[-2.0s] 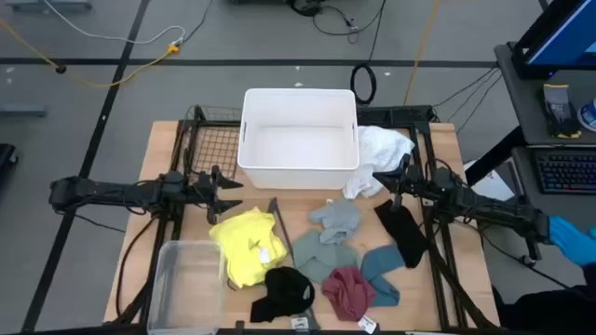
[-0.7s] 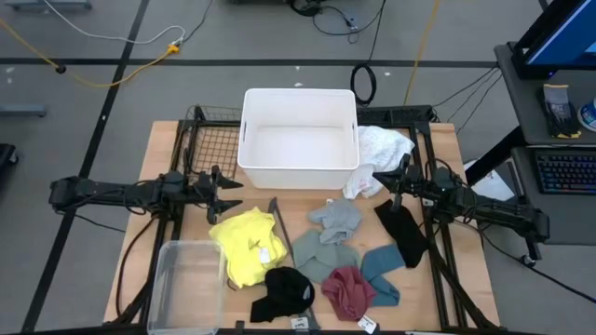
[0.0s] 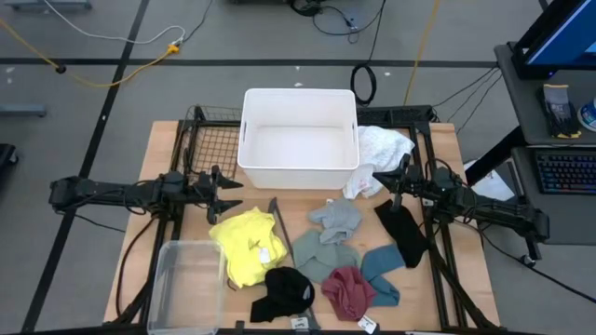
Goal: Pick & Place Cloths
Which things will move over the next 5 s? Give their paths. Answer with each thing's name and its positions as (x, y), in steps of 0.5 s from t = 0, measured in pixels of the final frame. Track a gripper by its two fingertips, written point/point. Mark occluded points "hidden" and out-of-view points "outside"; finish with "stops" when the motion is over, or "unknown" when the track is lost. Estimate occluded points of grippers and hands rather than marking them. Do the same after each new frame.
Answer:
robot's left gripper: (244, 187)/(243, 202) (244, 187)/(243, 202) (244, 187)/(243, 202) (244, 187)/(243, 202) (235, 180)/(228, 193) (238, 183)/(229, 197) (260, 197)/(255, 210) (271, 235)/(270, 244) (275, 244)/(274, 254) (275, 242)/(277, 250) (269, 244)/(273, 252)
robot's right gripper: (373, 177)/(373, 177) (373, 177)/(373, 177) (373, 176)/(373, 176) (388, 163)/(388, 163) stops

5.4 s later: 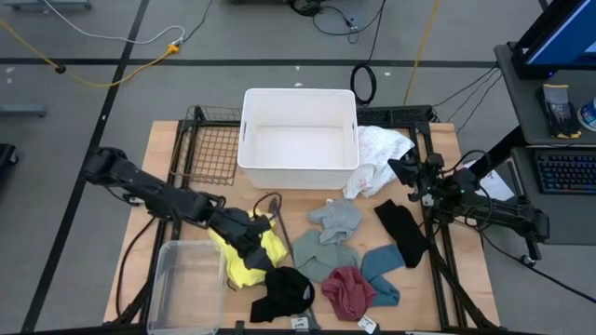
black socks with tag: (283, 295) (283, 295) (283, 295) (283, 295) (283, 295) (284, 295) (285, 294) (286, 293) (303, 250) (312, 241) (290, 263)
robot's left gripper: (271, 265)/(276, 273) (284, 278)/(291, 289) (295, 278)/(300, 294) (297, 269)/(298, 287) (297, 269)/(295, 288) (297, 270)/(294, 287) (296, 276)/(296, 279) (299, 274)/(299, 274) (303, 239)/(303, 239) (311, 224)/(311, 224) (280, 255)/(280, 255)

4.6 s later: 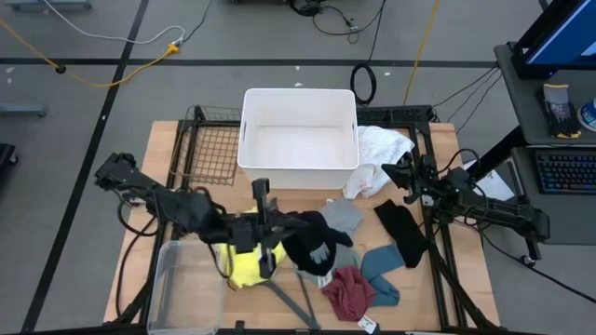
black socks with tag: (313, 241) (284, 269) (274, 285) (309, 227) (286, 192) (234, 136) (222, 119) (210, 102) (200, 89) (198, 94) (194, 105)
robot's left gripper: (308, 228)/(308, 228) (271, 263)/(271, 263) (259, 276)/(259, 276) (312, 204)/(312, 204) (281, 163)/(281, 163) (236, 116)/(236, 116) (218, 78)/(218, 78) (190, 53)/(190, 53) (176, 47)/(176, 47) (168, 48)/(168, 48) (180, 67)/(180, 67)

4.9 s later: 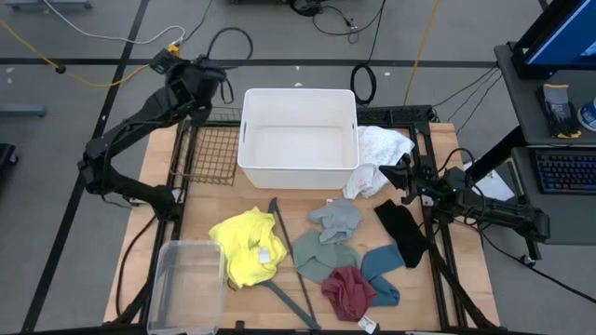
black socks with tag: (195, 100) (191, 122) (210, 143) (213, 151) stops
robot's left gripper: (176, 59)/(176, 59) (183, 101)/(183, 101) (194, 127)/(194, 127) (201, 147)/(201, 147) (202, 149)/(204, 150) (202, 152)/(210, 154) (193, 152)/(207, 155) (206, 128)/(221, 131) (229, 127)/(239, 135) (248, 128)/(254, 141) (253, 137)/(258, 152)
robot's right gripper: (378, 170)/(378, 170) (378, 170)/(378, 170) (378, 170)/(378, 170) (378, 170)/(378, 170) (379, 169)/(379, 169) (379, 170)/(379, 168) (380, 174)/(379, 170) (387, 182)/(384, 176) (385, 181)/(384, 179) (379, 182)/(379, 182) (369, 193)/(369, 193)

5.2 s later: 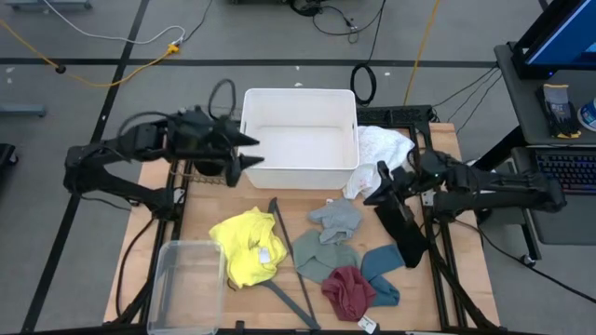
light gray cloth: (337, 221) (337, 221) (337, 221) (337, 221) (337, 221) (337, 221) (337, 221) (336, 221) (339, 224) (344, 234) (347, 248)
robot's left gripper: (260, 143)/(264, 159) (255, 162)/(257, 177) (233, 168)/(233, 183) (223, 166)/(222, 181) stops
robot's right gripper: (365, 202)/(365, 202) (359, 222)/(359, 222) (355, 228)/(355, 226) (354, 232)/(350, 223) (356, 236)/(349, 224) (353, 231)/(346, 219) (348, 229)/(341, 218) (349, 229)/(345, 221) (352, 230)/(351, 229) (352, 235)/(351, 235) (361, 246)/(361, 246)

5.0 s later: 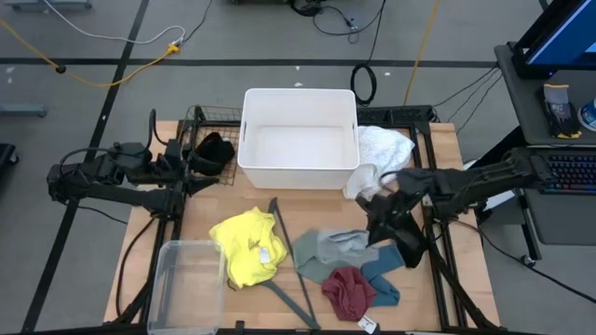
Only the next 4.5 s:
light gray cloth: (347, 248) (388, 250) (395, 253) (366, 218) (337, 183) (322, 166) (319, 161) (319, 160) (319, 162) (321, 167)
robot's left gripper: (223, 167)/(222, 180) (223, 165)/(221, 178) (222, 165)/(221, 178) (234, 166)/(233, 179) (273, 179)/(269, 195) (297, 178)/(297, 196) (318, 172)/(322, 191) (318, 167)/(324, 185) (316, 161)/(322, 173) (320, 171)/(320, 172)
robot's right gripper: (361, 246)/(361, 246) (415, 246)/(415, 246) (418, 249)/(418, 249) (349, 213)/(349, 213) (329, 183)/(329, 182) (328, 168)/(328, 168) (318, 168)/(318, 168) (318, 169)/(318, 169) (317, 178)/(317, 178) (314, 185)/(314, 180)

